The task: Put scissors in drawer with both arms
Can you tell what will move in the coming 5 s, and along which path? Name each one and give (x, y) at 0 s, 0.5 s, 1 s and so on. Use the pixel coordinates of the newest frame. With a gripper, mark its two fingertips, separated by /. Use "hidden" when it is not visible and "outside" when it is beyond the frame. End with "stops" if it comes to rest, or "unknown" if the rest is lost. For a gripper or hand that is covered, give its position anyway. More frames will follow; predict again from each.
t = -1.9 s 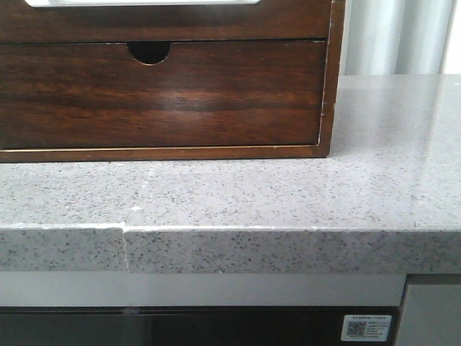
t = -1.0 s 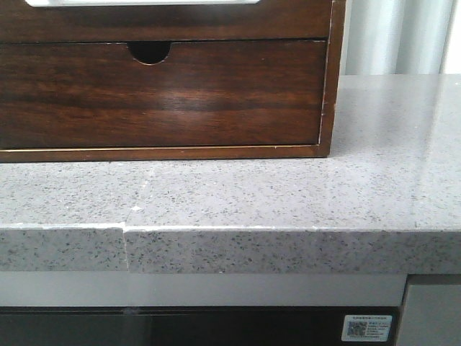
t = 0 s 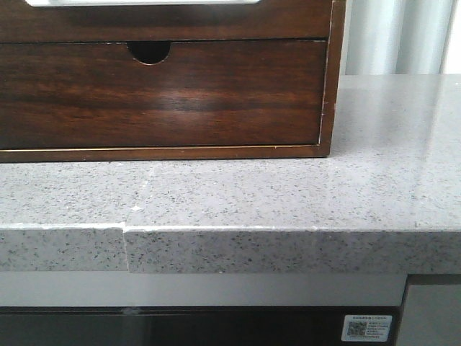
left gripper: outside outside outside outside outside (12, 45)/(7, 32) (42, 29)/(38, 17) (54, 16)/(49, 5) (74, 13)/(67, 3) (86, 8)/(80, 1) (69, 8)/(63, 1)

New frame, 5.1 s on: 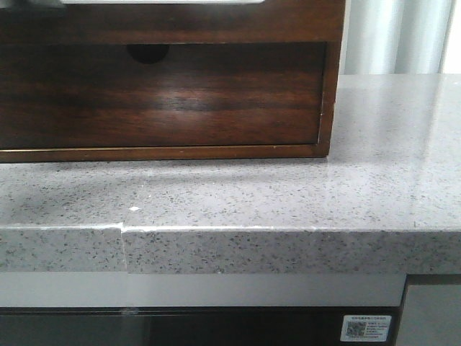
dark wooden drawer with white handle: (172, 22) (190, 25) (192, 31) stops

